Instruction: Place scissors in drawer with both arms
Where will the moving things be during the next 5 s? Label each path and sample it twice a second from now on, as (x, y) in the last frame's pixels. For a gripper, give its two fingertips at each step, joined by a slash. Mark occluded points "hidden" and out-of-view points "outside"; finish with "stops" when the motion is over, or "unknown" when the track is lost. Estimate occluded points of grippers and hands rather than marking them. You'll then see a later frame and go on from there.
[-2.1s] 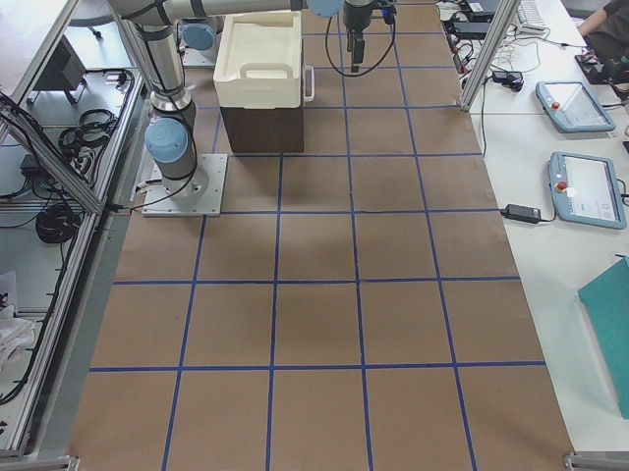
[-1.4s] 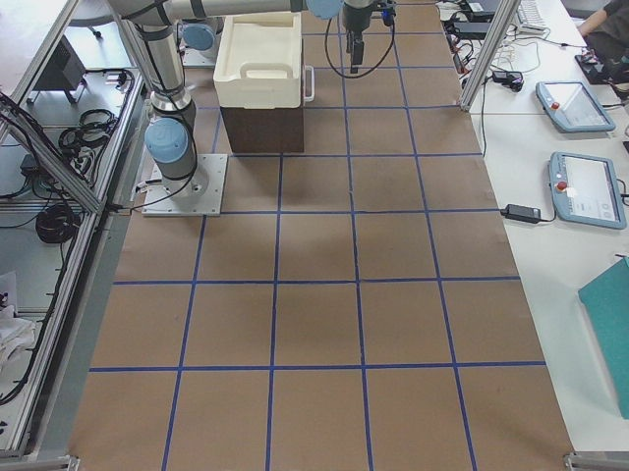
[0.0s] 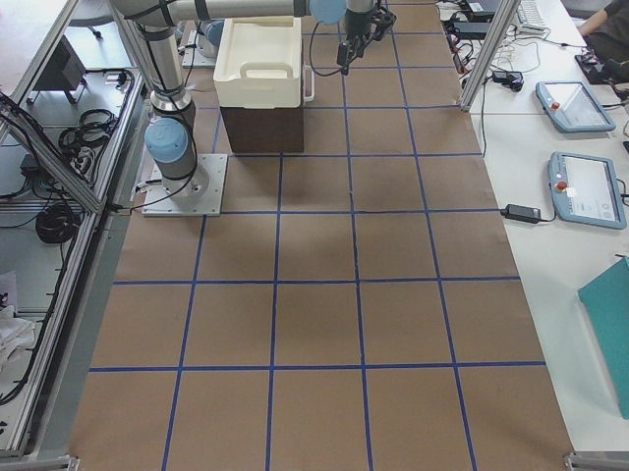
robot's left gripper: outside/(340, 4) outside/(356, 10) (363, 5)/(363, 15) (368, 7)/(369, 17) (369, 12)/(371, 21) (367, 11)/(369, 21) stops
robot's right gripper: (359, 58)/(344, 74) (354, 58)/(334, 68) (346, 67)/(324, 72) (341, 74)/(319, 75) (339, 78)/(317, 78) (337, 82)/(315, 80) (336, 84)/(314, 81) (334, 85)/(312, 81) (331, 85)/(309, 80) stops

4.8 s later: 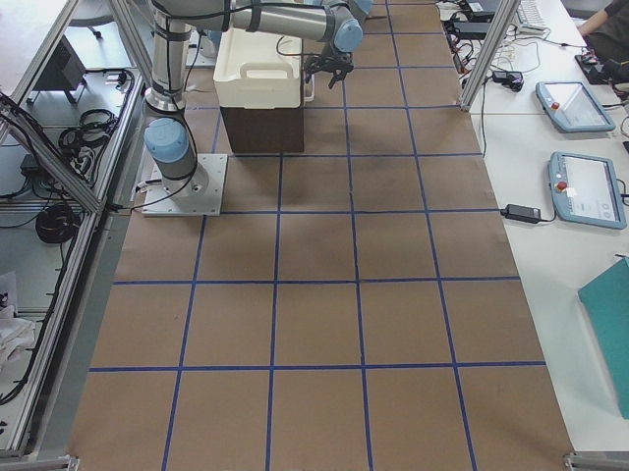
wooden drawer with white handle: (279, 89) (279, 89) (279, 89) (280, 89) (284, 89) (289, 89) (293, 89) (298, 89) (303, 89) (308, 89) (313, 90)
robot's left gripper: (365, 15)/(365, 20) (365, 14)/(366, 21) (365, 16)/(365, 22) (365, 17)/(366, 21) (366, 14)/(367, 17) (367, 2)/(367, 5) outside outside outside stops
robot's right gripper: (329, 88)/(307, 83) (328, 89)/(307, 84) (328, 92)/(307, 86) (330, 92)/(308, 87) (336, 90)/(315, 87) (341, 89)/(319, 87) (345, 88)/(323, 88) (350, 88)/(328, 88) (355, 87)/(334, 88) (360, 89)/(339, 90) (365, 88)/(344, 91)

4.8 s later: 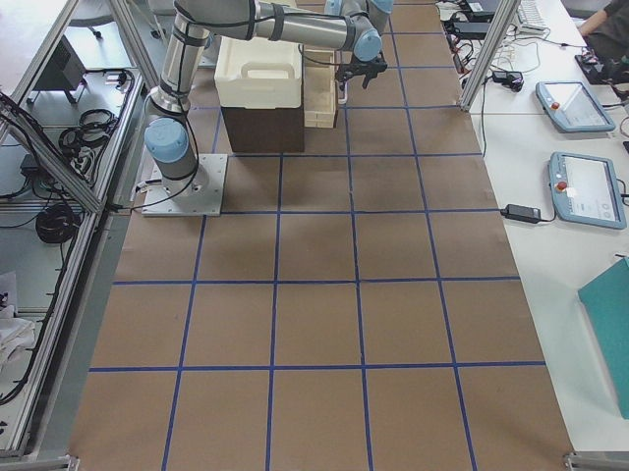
wooden drawer with white handle: (311, 89) (316, 90) (321, 90) (325, 90) stops
robot's left gripper: outside outside outside outside (345, 7)/(337, 8) (344, 10)/(335, 11) (344, 17)/(336, 18) (345, 45)/(337, 46) (338, 64)/(330, 64) (333, 74)/(324, 74) (331, 80)/(323, 80)
robot's right gripper: (362, 89)/(341, 91) (368, 88)/(348, 90) (373, 88)/(352, 91) (376, 88)/(356, 92) (379, 88)/(359, 92) (382, 82)/(361, 87) (386, 74)/(365, 81) (386, 68)/(373, 82) (369, 62)/(365, 80) (364, 59)/(360, 77) (360, 56)/(362, 74)

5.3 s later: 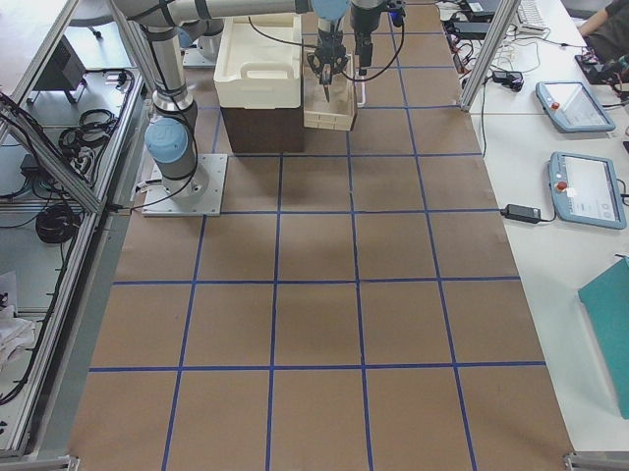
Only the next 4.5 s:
robot's left gripper: (330, 82)/(322, 82) (328, 85)/(319, 84) (333, 83)/(315, 83) (347, 66)/(329, 67) (359, 27)/(343, 32) outside/(348, 2) outside outside outside outside

